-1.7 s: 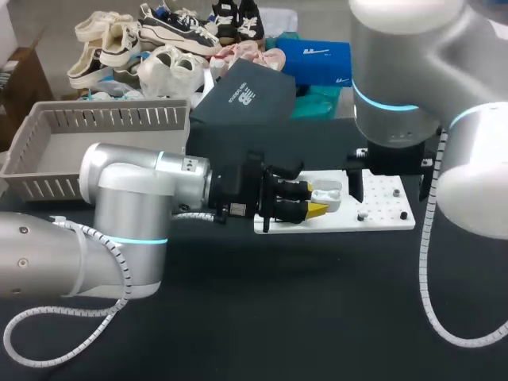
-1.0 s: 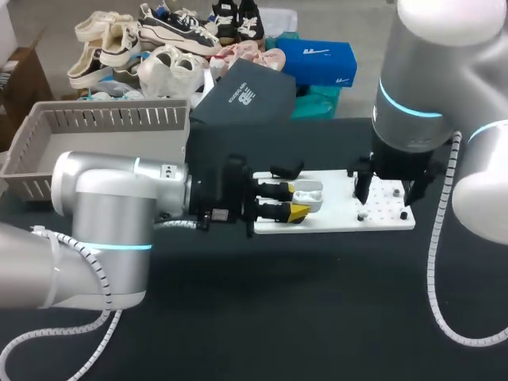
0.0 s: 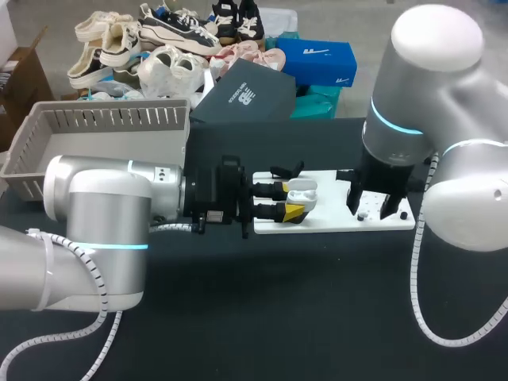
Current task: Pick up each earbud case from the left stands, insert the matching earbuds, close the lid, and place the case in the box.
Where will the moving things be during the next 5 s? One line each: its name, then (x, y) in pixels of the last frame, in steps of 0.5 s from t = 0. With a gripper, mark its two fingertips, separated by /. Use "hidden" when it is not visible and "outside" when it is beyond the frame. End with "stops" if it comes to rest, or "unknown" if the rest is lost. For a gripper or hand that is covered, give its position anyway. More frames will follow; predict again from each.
white earbud: (363, 214) (363, 214) (363, 214) (363, 214) (364, 213) (370, 208) (376, 197) (367, 184) (325, 188) (306, 180) (306, 178)
robot's right gripper: (357, 212)/(381, 216) (357, 212)/(376, 216) (358, 214)/(376, 219) (359, 215)/(374, 219) (361, 215)/(369, 217) (363, 212)/(371, 214) (380, 199)/(388, 201) (365, 187)/(374, 188) (322, 191)/(332, 191) (302, 183)/(311, 182) (303, 180)/(312, 180)

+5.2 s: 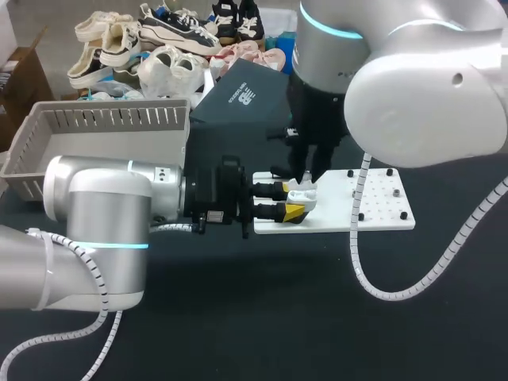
white earbud: (306, 177) (307, 178) (300, 180) (299, 181) (298, 183) (299, 186) (301, 187) (300, 188) (297, 188) stops
robot's right gripper: (303, 180)/(312, 179) (306, 182)/(315, 182) (293, 183)/(302, 182) (295, 185)/(303, 183) (292, 186)/(301, 185) (295, 188)/(303, 187) (297, 190)/(306, 189) (296, 190)/(304, 189) (293, 189)/(301, 188) (292, 195)/(300, 193) (293, 195)/(303, 194)

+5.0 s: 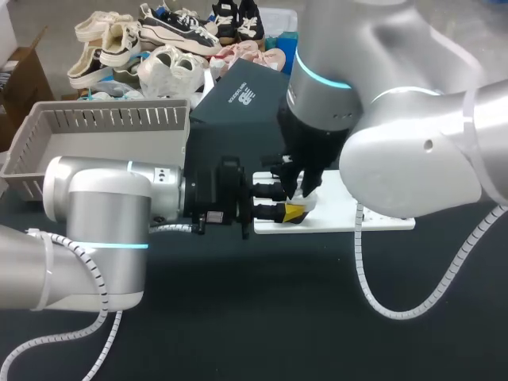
robot's right gripper: (293, 195)/(303, 194) (288, 194)/(305, 191) (287, 192)/(311, 188) (298, 195)/(333, 190) (307, 204)/(348, 199) (304, 202)/(342, 198) (294, 200)/(335, 195) (309, 189)/(357, 186) (317, 191)/(366, 192) (314, 192)/(362, 192) (310, 193)/(359, 192)

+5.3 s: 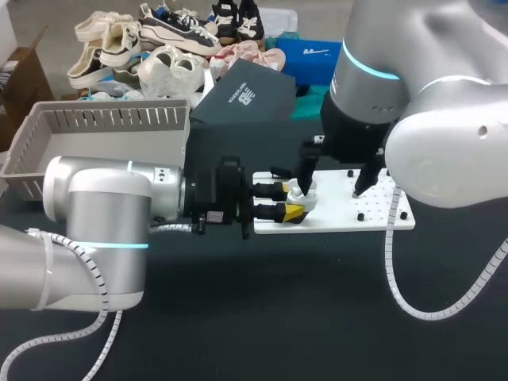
white earbud case: (302, 195) (302, 195) (302, 195) (302, 195) (302, 195) (302, 195) (302, 195) (302, 196) (302, 197) (294, 190) (260, 177)
robot's left gripper: (300, 197)/(303, 209) (301, 197)/(303, 209) (301, 197)/(303, 209) (301, 197)/(303, 209) (300, 197)/(302, 208) (301, 197)/(303, 209) (301, 197)/(303, 209) (301, 197)/(303, 209) (300, 197)/(302, 209) (296, 192)/(298, 204) (262, 171)/(265, 182)
robot's right gripper: (309, 192)/(357, 191) (306, 188)/(354, 188) (317, 198)/(367, 199) (311, 202)/(360, 203) (304, 198)/(352, 198) (311, 182)/(362, 184) (311, 168)/(360, 175) (310, 182)/(359, 188) (317, 180)/(368, 187) (325, 177)/(376, 176) (346, 186)/(390, 175)

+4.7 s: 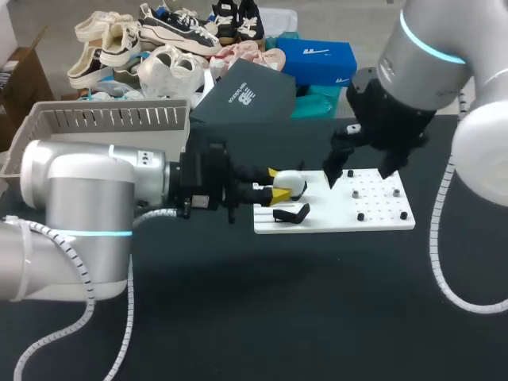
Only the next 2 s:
white earbud case: (288, 184) (240, 171) (168, 165) (121, 140) (123, 126)
robot's left gripper: (287, 181)/(289, 192) (237, 171)/(241, 181) (157, 173)/(163, 180) (117, 138)/(124, 144) (127, 135)/(135, 139)
robot's right gripper: (334, 184)/(382, 175) (346, 187)/(391, 175) stops

